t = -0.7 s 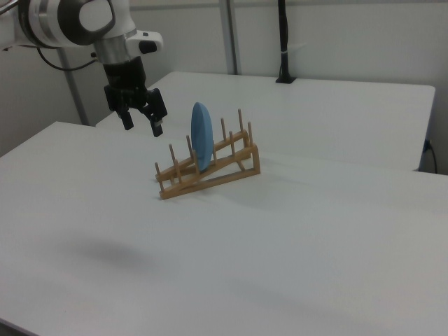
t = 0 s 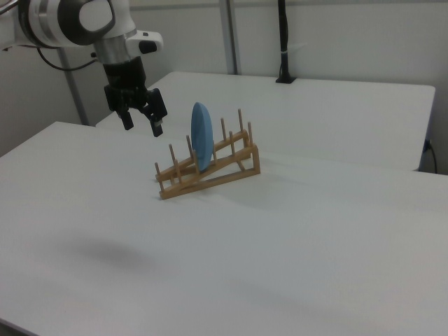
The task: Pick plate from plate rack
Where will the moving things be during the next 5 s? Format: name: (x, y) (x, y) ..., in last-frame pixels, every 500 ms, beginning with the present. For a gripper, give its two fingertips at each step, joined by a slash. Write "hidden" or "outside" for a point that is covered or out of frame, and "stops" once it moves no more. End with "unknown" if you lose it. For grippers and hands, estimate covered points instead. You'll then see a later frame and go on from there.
gripper: (159, 135)/(132, 129) (159, 135)/(132, 129) (163, 132)/(136, 126) (175, 129)/(149, 123) (191, 124)/(165, 118) (210, 124)/(184, 121) (206, 123)/(185, 123) (208, 131)/(193, 132) (210, 133)/(200, 134) (213, 130)/(210, 131) (215, 127)/(213, 128)

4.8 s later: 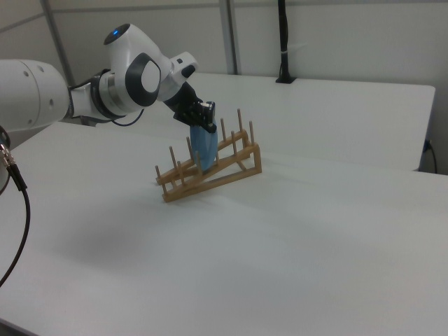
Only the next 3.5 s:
blue plate: (204, 136) (190, 136) (176, 136) (161, 146) (142, 183) (123, 220) (114, 238) (114, 239)
gripper: (215, 130)/(213, 131) (215, 111)/(213, 111) (211, 109)/(209, 109) (185, 139)/(183, 139) (154, 186)/(152, 186) (147, 218)/(145, 218) (158, 218)/(150, 218) (167, 169)/(134, 171)

